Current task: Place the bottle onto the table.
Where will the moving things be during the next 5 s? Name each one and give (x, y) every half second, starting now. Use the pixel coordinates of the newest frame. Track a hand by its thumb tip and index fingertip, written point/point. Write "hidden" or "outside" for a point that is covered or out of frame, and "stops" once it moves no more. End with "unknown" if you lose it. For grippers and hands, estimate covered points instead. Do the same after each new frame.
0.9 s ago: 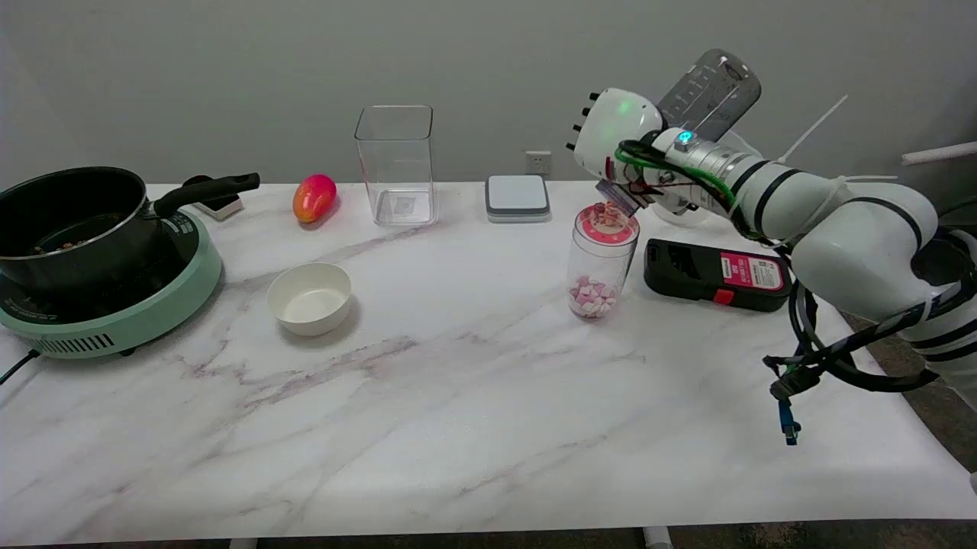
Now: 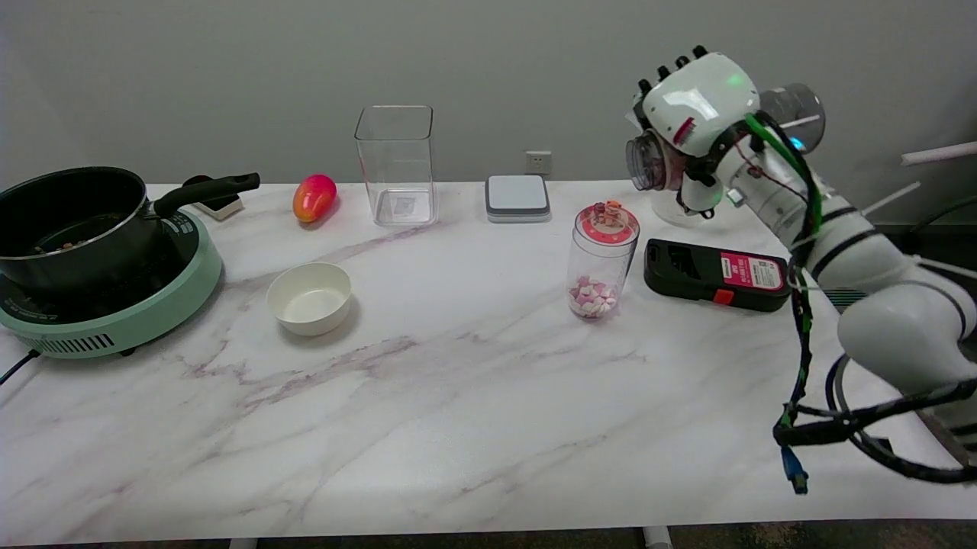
translucent pink water bottle: (727, 139) (747, 175) (702, 250) (629, 307) (548, 326) (510, 303) (488, 276) (475, 262) (463, 259) (451, 265) (444, 277)
five-fingered robot hand: (687, 198)/(653, 116) (685, 218)/(690, 113) (644, 270)/(681, 178) (559, 323)/(617, 224) (496, 345)/(544, 232) (476, 311)/(502, 209) (459, 276)/(479, 189) (447, 254)/(465, 180) (433, 254)/(450, 181) (413, 273)/(436, 187) (398, 298)/(427, 197)

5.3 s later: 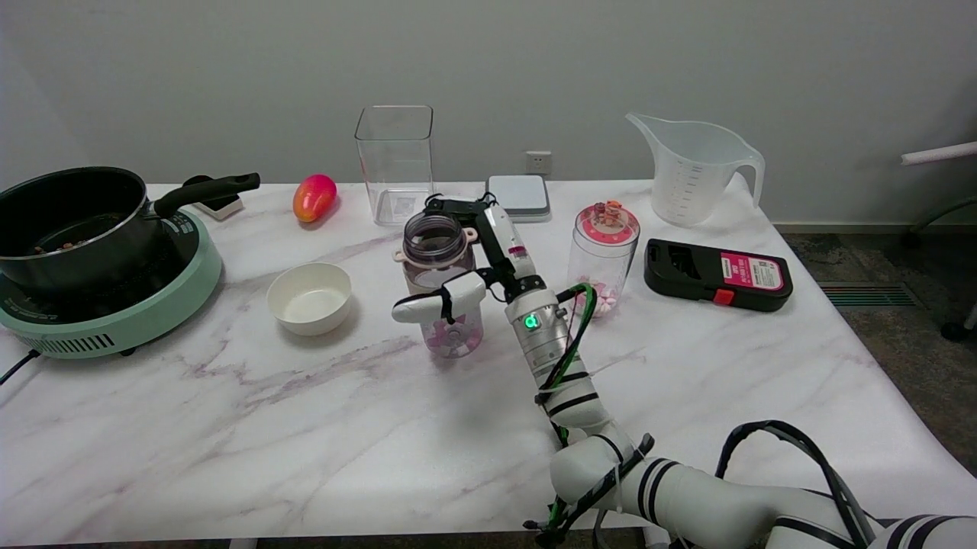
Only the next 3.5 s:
five-fingered robot hand: (395, 313)/(424, 207) (400, 315)/(429, 216) (405, 317)/(433, 224) (411, 326)/(431, 217) (418, 334)/(429, 210) (434, 345)/(452, 186) (453, 338)/(474, 162) (488, 315)/(513, 127)

